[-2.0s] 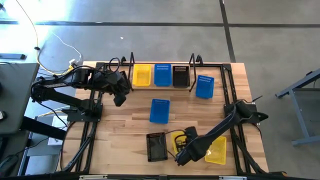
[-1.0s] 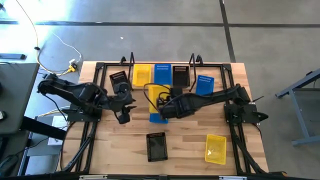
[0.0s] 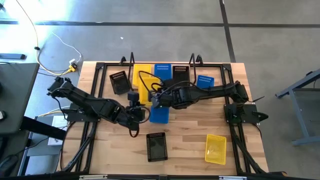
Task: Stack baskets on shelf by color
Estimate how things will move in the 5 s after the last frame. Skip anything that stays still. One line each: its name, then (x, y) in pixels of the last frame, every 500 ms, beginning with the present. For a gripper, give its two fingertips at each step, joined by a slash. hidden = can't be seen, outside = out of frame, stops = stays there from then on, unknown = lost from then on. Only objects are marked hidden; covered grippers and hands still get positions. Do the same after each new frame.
yellow plastic basket: (150, 91) (148, 92) (147, 93) (146, 89) (146, 81) (146, 73) (143, 70) (142, 71) (142, 71) stops
robot's left gripper: (145, 105)/(145, 109) (144, 104)/(144, 109) (144, 107)/(144, 107) (142, 102)/(142, 102) (142, 91)/(142, 91) (143, 82)/(143, 82) (139, 79)/(139, 79) (138, 79)/(138, 79) (138, 78)/(138, 79) (137, 77)/(137, 81) (134, 80)/(134, 86)
robot's right gripper: (158, 88)/(158, 88) (155, 93)/(155, 93) (155, 93)/(155, 93) (156, 87)/(160, 84) (168, 70)/(173, 66) (181, 64)/(185, 59) (183, 60)/(188, 56) (185, 56)/(190, 52) (185, 56)/(190, 52) (184, 56)/(189, 53) (174, 74)/(177, 70)

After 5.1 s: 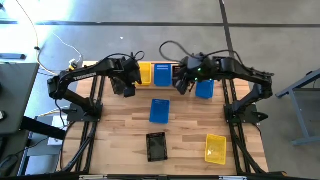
blue plastic basket: (159, 111) (159, 111) (159, 111) (159, 111) (159, 111) (159, 109) (157, 106) (158, 78) (162, 66) (162, 71) (162, 71)
robot's left gripper: (135, 83)/(135, 88) (133, 88)/(133, 94) (127, 91)/(127, 97) (126, 95)/(126, 101) (126, 95)/(126, 101) (126, 95)/(126, 101) (126, 94)/(126, 100) (126, 93)/(126, 99) (126, 90)/(126, 97) stops
robot's right gripper: (172, 79)/(174, 75) (163, 102)/(165, 97) (160, 119)/(161, 114) (159, 125)/(160, 120) (160, 127)/(161, 123) (162, 123)/(162, 123) (159, 115)/(159, 115) (160, 88)/(160, 88) (166, 76)/(166, 76) (166, 81)/(166, 81) (166, 81)/(166, 81)

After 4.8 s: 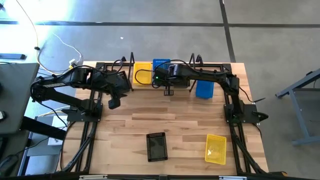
black plastic basket: (120, 82) (120, 82) (120, 82) (120, 82) (120, 82) (120, 82) (120, 82) (120, 82) (118, 78) (116, 73) (114, 68)
robot's left gripper: (126, 89)/(126, 95) (126, 89)/(127, 95) (126, 89)/(127, 95) (118, 88)/(121, 93) (109, 80)/(114, 82) (106, 81)/(111, 82) (108, 86)/(113, 86) (110, 88)/(115, 87) (112, 88)/(116, 87) (112, 85)/(112, 85) (109, 75)/(109, 75)
robot's right gripper: (165, 80)/(165, 80) (166, 80)/(166, 80) (165, 79)/(165, 77) (165, 78)/(166, 74) (167, 73)/(168, 69) (167, 73)/(168, 70) (167, 73)/(167, 69) (167, 73)/(167, 69) (166, 73)/(167, 70) (165, 75)/(166, 72) (164, 79)/(164, 76)

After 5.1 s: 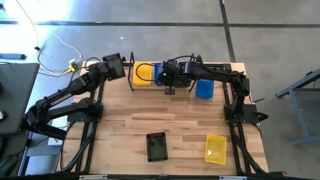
black plastic basket: (114, 66) (107, 48) (119, 57) (135, 70) (143, 72) (148, 73) (151, 73) (154, 76) (156, 81) (159, 86) (165, 82)
robot's left gripper: (107, 71)/(107, 71) (101, 52)/(101, 52) (112, 58)/(112, 58) (127, 68)/(127, 68) (137, 71)/(137, 71) (141, 72)/(141, 72) (144, 73)/(144, 73) (144, 75)/(144, 75) (143, 76)/(145, 77) (143, 77)/(146, 80) (141, 73)/(144, 75)
robot's right gripper: (164, 80)/(164, 76) (162, 86)/(162, 82) (155, 100)/(155, 96) (144, 106)/(144, 102) (143, 97)/(144, 93) (149, 91)/(149, 87) (151, 89)/(152, 86) (152, 87)/(152, 86) (152, 89)/(152, 89) (157, 97)/(157, 97) (167, 97)/(167, 97)

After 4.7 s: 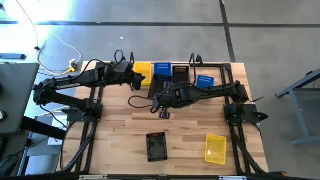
black plastic basket: (160, 88) (169, 78) (178, 70) (184, 68) (183, 70) (181, 73) stops
robot's left gripper: (142, 75)/(145, 77) (141, 72)/(144, 75) (141, 70)/(144, 73) (139, 67)/(143, 70) stops
robot's right gripper: (160, 99)/(160, 99) (170, 91)/(170, 91) (176, 81)/(176, 81) (184, 78)/(184, 78) (184, 80)/(184, 80) (182, 84)/(182, 84) (183, 83)/(183, 83) (182, 83)/(182, 83) (182, 83)/(182, 80) (187, 85)/(188, 82) (199, 86)/(200, 83)

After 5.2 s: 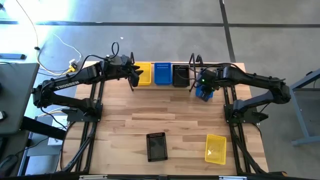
blue plastic basket: (205, 87) (205, 87) (205, 87) (205, 87) (205, 86) (212, 79) (215, 60) (194, 48) (169, 59) (163, 69) (164, 69)
robot's right gripper: (202, 89)/(204, 87) (201, 99)/(202, 96) (202, 99)/(203, 96) (202, 98)/(203, 95) (203, 97)/(203, 97) (203, 90)/(203, 90) (210, 69)/(210, 69) (188, 54)/(188, 54) (168, 72)/(168, 72) (164, 80)/(164, 80) (165, 80)/(165, 80)

